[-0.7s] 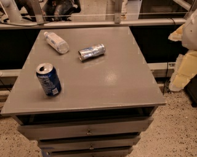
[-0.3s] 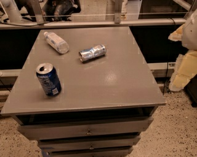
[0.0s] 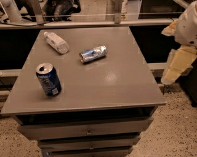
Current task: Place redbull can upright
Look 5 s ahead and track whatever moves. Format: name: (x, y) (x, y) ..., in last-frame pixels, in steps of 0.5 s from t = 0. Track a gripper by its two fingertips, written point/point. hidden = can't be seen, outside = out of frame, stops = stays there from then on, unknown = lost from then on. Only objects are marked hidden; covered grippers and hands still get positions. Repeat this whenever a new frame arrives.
silver Red Bull can: (93, 54) (93, 53) (93, 53) (93, 53) (93, 54) (93, 54) (93, 54) (93, 54) (93, 51) (93, 45) (96, 39)
robot gripper with yellow fingers: (165, 82)/(162, 33) (140, 67)/(137, 23) (122, 62)/(117, 22) (109, 62)/(102, 26) (102, 63)/(94, 29) (97, 65)/(88, 33) (95, 65)/(86, 38) (94, 65)/(87, 44) (92, 59)/(88, 45) (92, 52)/(90, 41) (95, 45)/(94, 34)

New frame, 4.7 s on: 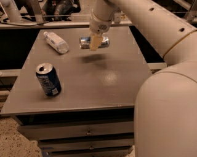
silver Red Bull can: (94, 43) (97, 37) (100, 31) (104, 28) (105, 31) (105, 35) (106, 41) (108, 47) (108, 51) stops
robot gripper with yellow fingers: (93, 50)/(92, 38) (95, 43)/(95, 32) (98, 36)/(98, 26) (100, 31)/(102, 22) (102, 33)/(104, 25) (101, 37)/(103, 29) (102, 44)/(105, 36) (104, 49)/(107, 41) (105, 53)/(107, 45) (106, 54)/(108, 46) (110, 57)/(112, 45)

